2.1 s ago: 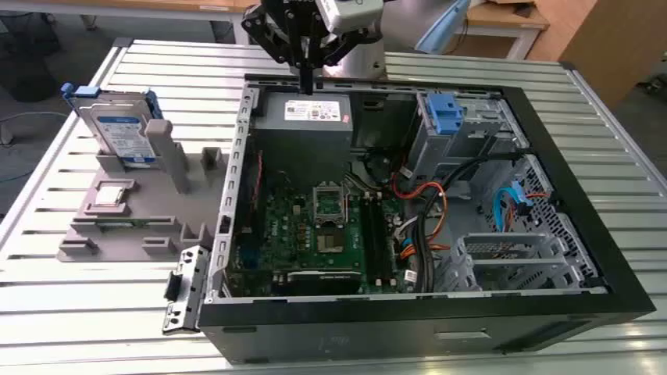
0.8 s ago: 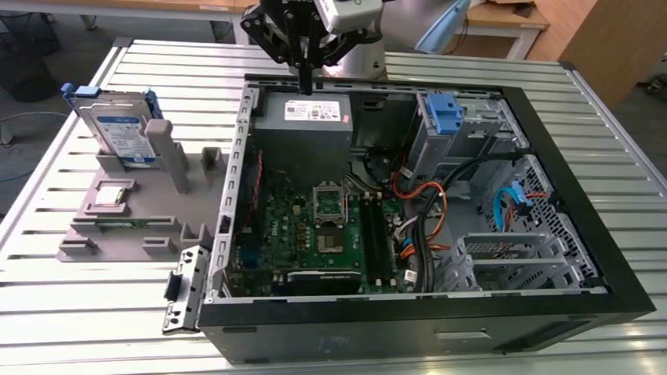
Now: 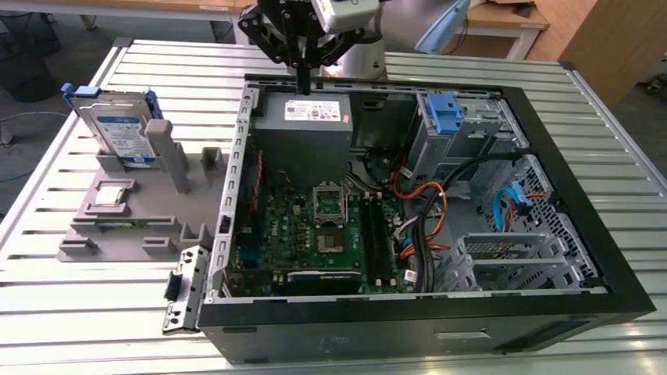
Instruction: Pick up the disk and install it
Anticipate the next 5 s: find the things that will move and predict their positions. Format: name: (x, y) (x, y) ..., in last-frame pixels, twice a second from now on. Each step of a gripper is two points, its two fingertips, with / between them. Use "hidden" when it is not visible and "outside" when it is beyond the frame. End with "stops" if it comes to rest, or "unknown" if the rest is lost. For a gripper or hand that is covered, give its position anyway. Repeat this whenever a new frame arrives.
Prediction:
gripper: (304, 94)/(304, 94) (297, 94)/(297, 94) (294, 94)/(294, 94) (294, 94)/(293, 94) (293, 94)/(293, 94) (292, 94)/(292, 94) (286, 94)/(285, 94) (280, 94)/(280, 94) (275, 95)/(274, 95) stops

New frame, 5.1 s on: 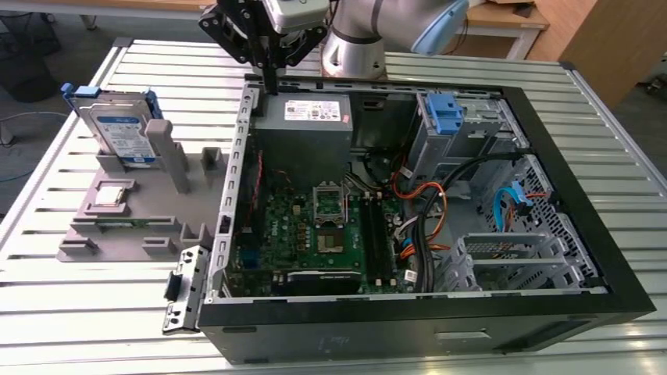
gripper: (273, 95)/(273, 95) (270, 95)/(270, 95) (266, 95)/(266, 95) (265, 94)/(264, 94) (264, 94)/(264, 94) (263, 94)/(263, 94) (262, 94)/(262, 94) stops

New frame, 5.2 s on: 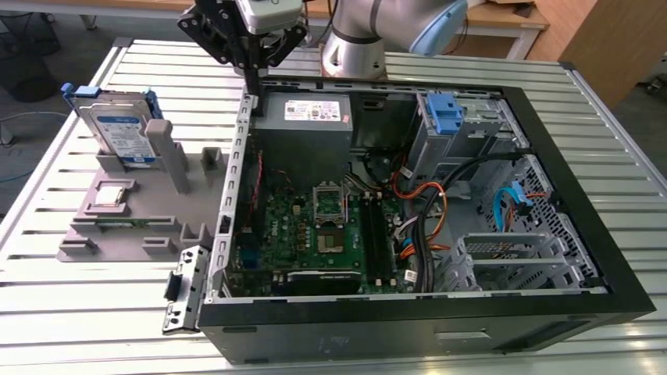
gripper: (256, 95)/(256, 95) (254, 95)/(254, 95) (254, 95)/(254, 95) (253, 95)/(253, 95) (250, 95)/(250, 95) (247, 95)/(247, 95) (244, 95)/(244, 95) (241, 95)/(241, 95) (238, 95)/(238, 95) (233, 95)/(232, 95) (226, 95)/(226, 95)

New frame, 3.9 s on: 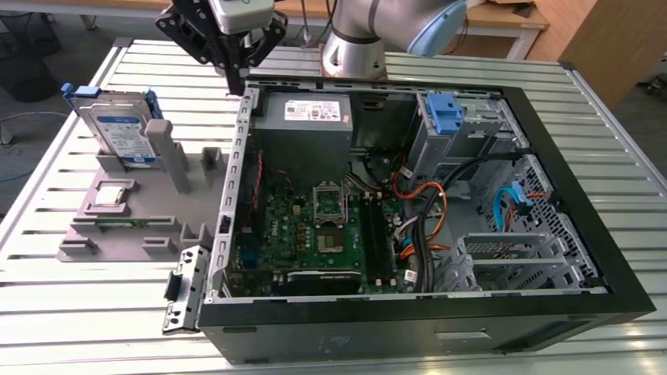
gripper: (239, 95)/(239, 95) (234, 95)/(233, 95) (228, 95)/(228, 95) (220, 95)/(220, 95) (212, 96)/(212, 96) (203, 96)/(203, 96) (191, 96)/(191, 96) (174, 98)/(173, 98) (147, 100)/(147, 100) (139, 100)/(138, 100) (135, 99)/(135, 99)

